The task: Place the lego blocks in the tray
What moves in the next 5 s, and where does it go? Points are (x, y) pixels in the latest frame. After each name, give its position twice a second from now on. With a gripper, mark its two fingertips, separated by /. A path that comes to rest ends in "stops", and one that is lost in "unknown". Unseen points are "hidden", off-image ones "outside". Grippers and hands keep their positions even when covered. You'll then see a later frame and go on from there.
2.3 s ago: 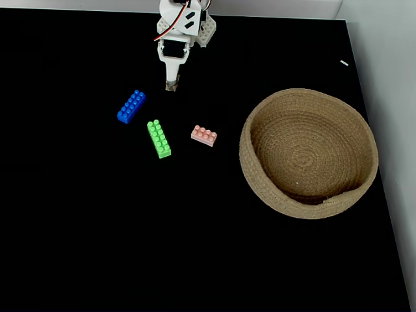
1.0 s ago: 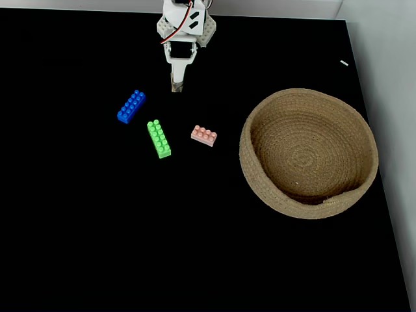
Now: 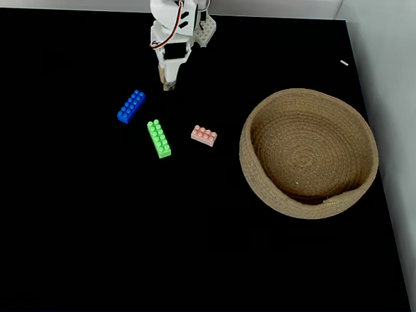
blue lego block: (131, 107) (131, 107) (131, 106) (130, 106) (129, 105) (161, 80) (197, 85) (236, 109) (274, 134) (290, 144) (290, 144)
white robot gripper: (169, 88)/(163, 82) (153, 95)/(135, 86) (141, 101)/(114, 90) (138, 107)/(116, 97) (135, 113)/(118, 103) (170, 88)/(153, 78) (200, 86)/(180, 74) (226, 99)/(202, 85) (252, 113)/(224, 95) (229, 111)/(195, 99) (184, 108)/(145, 106)

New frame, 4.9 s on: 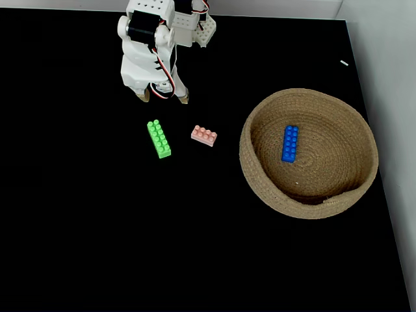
green lego block: (159, 139) (159, 139) (159, 139) (166, 123) (216, 98) (274, 106) (278, 115) stops
pink lego block: (204, 136) (204, 136) (204, 136) (204, 136) (204, 136) (204, 136) (204, 136) (204, 136) (204, 136) (204, 136) (248, 129)
white robot gripper: (185, 102)/(146, 100) (181, 129)/(142, 127) (179, 140)/(140, 136) (176, 125)/(158, 119) (227, 102)/(210, 93) (286, 113)/(271, 98) (291, 124)/(272, 100) (242, 136)/(241, 107) (182, 148)/(206, 116) (196, 150)/(206, 129) (244, 139)/(248, 124)

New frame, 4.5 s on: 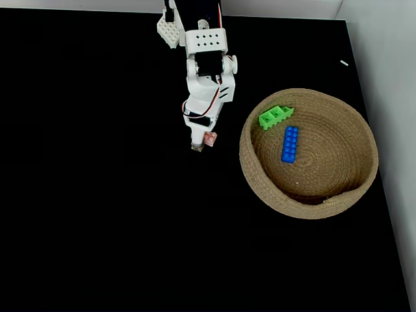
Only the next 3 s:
pink lego block: (204, 136) (248, 129) (292, 122) (320, 151) (333, 162) stops
white robot gripper: (196, 150)/(206, 129) (244, 139)/(248, 124) (293, 129)/(290, 118) (278, 127)/(274, 116) (223, 108)/(225, 100) (192, 97)/(192, 92) (190, 97)/(190, 92)

